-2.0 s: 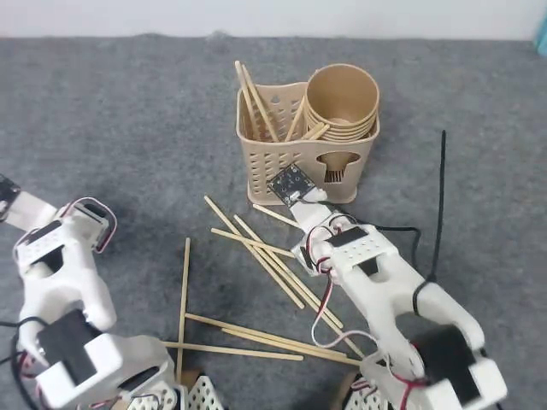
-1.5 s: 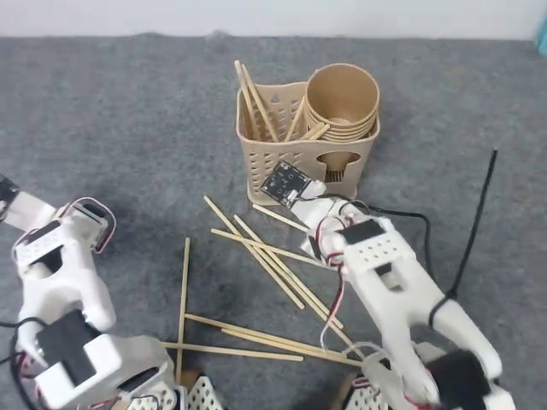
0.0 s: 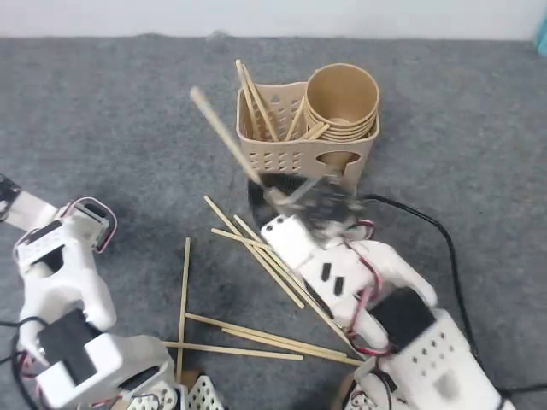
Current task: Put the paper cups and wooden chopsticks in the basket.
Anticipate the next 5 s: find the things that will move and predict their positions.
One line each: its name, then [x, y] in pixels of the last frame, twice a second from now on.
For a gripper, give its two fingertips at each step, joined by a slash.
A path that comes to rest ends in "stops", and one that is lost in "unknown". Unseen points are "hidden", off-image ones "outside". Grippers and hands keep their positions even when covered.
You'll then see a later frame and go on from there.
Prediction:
wooden chopstick: [261, 184] [272, 160] [284, 136] [289, 126] stops
wooden chopstick: [254, 252] [254, 252] [254, 252] [254, 252] [254, 252] [254, 252] [254, 252] [237, 267] [225, 270] [200, 241] [170, 185]
wooden chopstick: [286, 253] [286, 253] [286, 253] [286, 253] [286, 253] [286, 253] [286, 253] [265, 298] [253, 325] stops
left gripper: [79, 243]/[101, 224] [79, 243]/[101, 224] [79, 243]/[101, 224] [82, 242]/[105, 223] [93, 240]/[119, 221] [162, 227]/[193, 215] [202, 237]/[232, 226] [208, 237]/[223, 232] [209, 232]/[216, 230] [187, 206]/[193, 204] [159, 155]/[166, 154]
right gripper: [254, 183]/[263, 176] [263, 134]/[276, 127] [272, 86]/[290, 78] [315, 107]/[335, 100] [373, 197]/[395, 197] [397, 266]/[415, 266] [391, 280]/[409, 278] stops

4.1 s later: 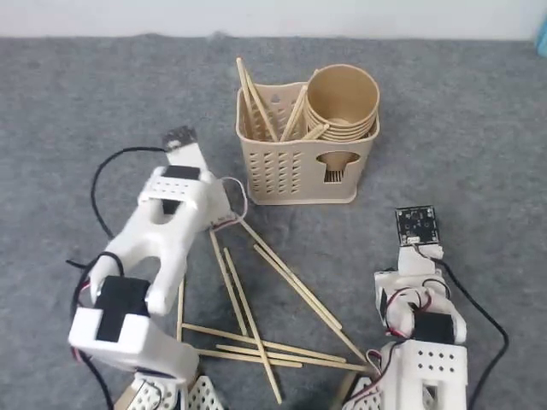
wooden chopstick: [224, 267] [194, 235] [162, 170] [131, 95] [161, 42] [232, 59] [246, 78] [248, 114] stops
left gripper: [209, 230]/[215, 228] [181, 200]/[188, 198] [150, 141]/[157, 139] [116, 68]/[125, 66] [139, 15]/[152, 13] [217, 32]/[228, 31] [232, 32]/[246, 33] [215, 65]/[252, 66] [162, 154]/[205, 143] [186, 255]/[220, 244] [205, 273]/[238, 263]

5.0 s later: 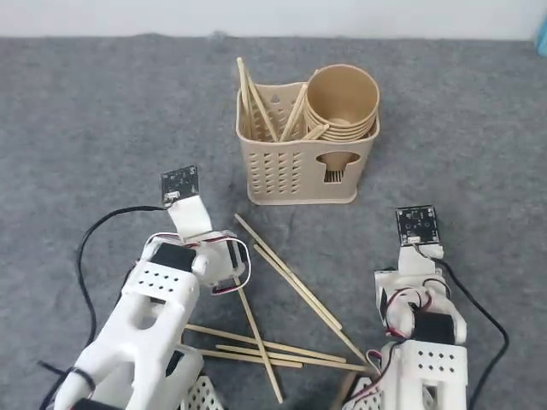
wooden chopstick: [253, 325] [253, 325] [253, 325] [240, 331] [215, 275] [181, 219] [162, 125] [194, 56] [237, 83] [256, 116] [260, 116]
left gripper: [205, 273]/[238, 263] [205, 273]/[238, 263] [214, 267]/[241, 258] [219, 263]/[226, 261] [181, 215]/[187, 211] [135, 158]/[143, 153] [91, 73]/[104, 68] [119, 11]/[133, 8] [173, 9]/[202, 6] [129, 70]/[182, 54] [65, 154]/[113, 126]
right gripper: [391, 282]/[408, 280] [391, 282]/[408, 280] [391, 282]/[408, 280] [391, 282]/[408, 280] [391, 282]/[408, 280] [391, 282]/[408, 280] [391, 282]/[408, 280] [391, 282]/[408, 280] [391, 281]/[408, 279] [391, 280]/[409, 278] [377, 280]/[394, 276]

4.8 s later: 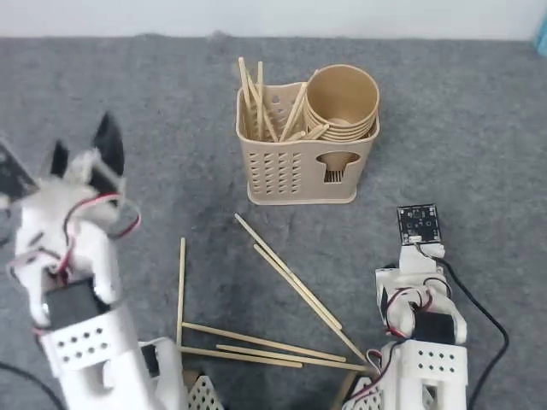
wooden chopstick: [288, 271] [288, 271] [288, 271] [288, 271] [290, 271] [290, 270] [291, 270] [279, 263] [257, 237] [327, 128] [310, 65]
left gripper: [59, 141]/[109, 112] [75, 175]/[120, 147] [91, 208]/[131, 182] [102, 233]/[136, 209] [90, 222]/[118, 202] stops
right gripper: [391, 280]/[409, 278] [354, 280]/[372, 273] [317, 279]/[335, 267] [288, 279]/[306, 264] [291, 279]/[308, 266] [290, 277]/[302, 267] [289, 274]/[297, 268] [277, 267]/[283, 262] [257, 245]/[265, 239] [315, 146]/[328, 143] [303, 71]/[314, 69]

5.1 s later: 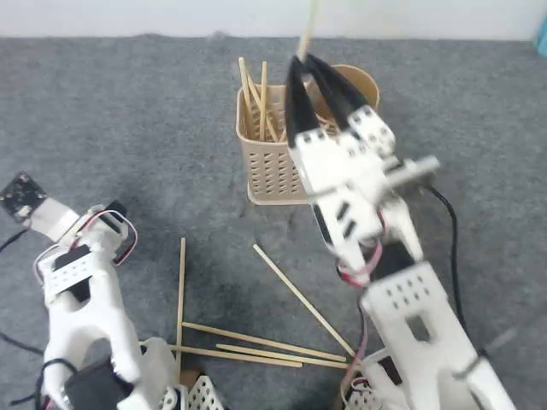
wooden chopstick: [301, 56] [287, 93] [282, 117] [287, 120] stops
wooden chopstick: [309, 305] [309, 305] [309, 305] [309, 305] [307, 306] [306, 307] [304, 308] [270, 254] [292, 161] [295, 141] [297, 121]
right gripper: [296, 57]/[307, 56] [279, 67]/[302, 57] [277, 108]/[308, 94] [291, 184]/[323, 173] [285, 217]/[308, 208] [280, 250]/[293, 243] [275, 276]/[281, 271] [247, 214]/[256, 208] [280, 137]/[296, 132] [287, 100]/[314, 91] [294, 62]/[332, 50]

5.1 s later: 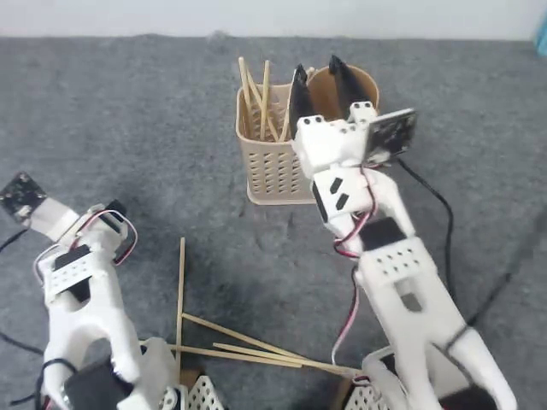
wooden chopstick: [287, 120] [287, 120] [287, 120] [287, 120] [287, 120] [287, 120] [287, 120] [287, 120] [285, 122] [280, 128] [279, 130]
wooden chopstick: [261, 344] [261, 344] [261, 344] [261, 344] [261, 344] [256, 336] [250, 203] [311, 104] [292, 78] [291, 122] [291, 123]
wooden chopstick: [296, 360] [296, 360] [296, 360] [295, 360] [295, 360] [287, 364] [285, 372] stops
left gripper: [90, 222]/[118, 202] [90, 222]/[118, 202] [74, 243]/[96, 222] stops
right gripper: [300, 65]/[332, 56] [284, 186]/[315, 176] [238, 328]/[244, 316] [237, 336]/[241, 324] [243, 342]/[246, 335] [237, 328]/[241, 321] [244, 197]/[255, 190] [304, 103]/[321, 102] [283, 65]/[300, 60] [277, 104]/[304, 92] [278, 193]/[308, 181]

